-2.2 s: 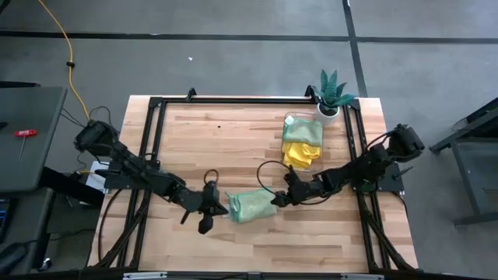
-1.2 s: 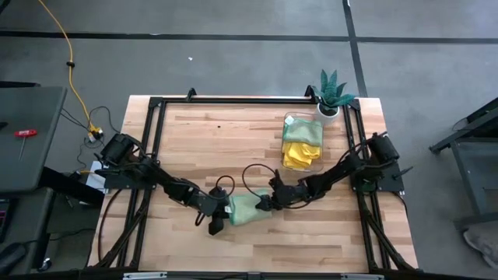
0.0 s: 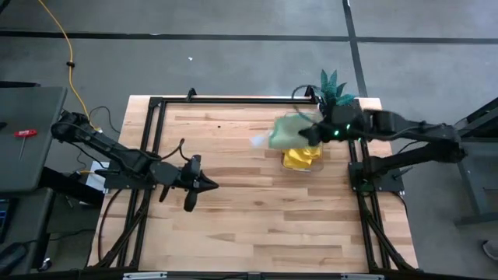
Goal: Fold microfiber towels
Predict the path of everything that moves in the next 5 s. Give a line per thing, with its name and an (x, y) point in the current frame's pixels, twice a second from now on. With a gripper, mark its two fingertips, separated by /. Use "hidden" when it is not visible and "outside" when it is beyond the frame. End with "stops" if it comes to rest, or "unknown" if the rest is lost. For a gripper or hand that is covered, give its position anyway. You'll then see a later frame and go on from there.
light green microfiber towel: (292, 131) (291, 125) (293, 129) (295, 135) (285, 144) (298, 147) (301, 152) (302, 154) stops
robot's right gripper: (298, 135)/(298, 135) (302, 125)/(302, 125) (298, 144)/(298, 144) (303, 132)/(303, 132) (290, 142)/(290, 142) (311, 152)/(311, 152) (316, 156)/(316, 156) (313, 160)/(313, 160) (311, 160)/(319, 159) (312, 147)/(320, 146) (312, 155)/(312, 155)

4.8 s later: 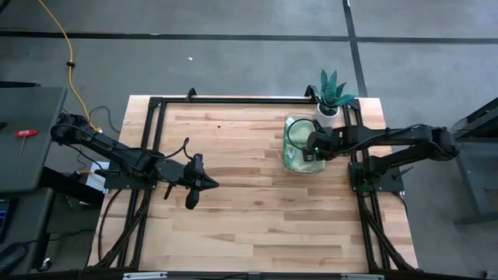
robot's left gripper: (219, 186)/(219, 186) (219, 186)/(219, 186) (204, 150)/(204, 150) (183, 143)/(183, 143) (190, 153)/(190, 153) (196, 162)/(196, 162) stops
robot's right gripper: (316, 155)/(317, 155) (314, 148)/(314, 148) (306, 137)/(306, 137) (300, 150)/(300, 150) (299, 148)/(299, 148) (300, 147)/(300, 147) (308, 152)/(308, 152) (313, 164)/(313, 164) stops

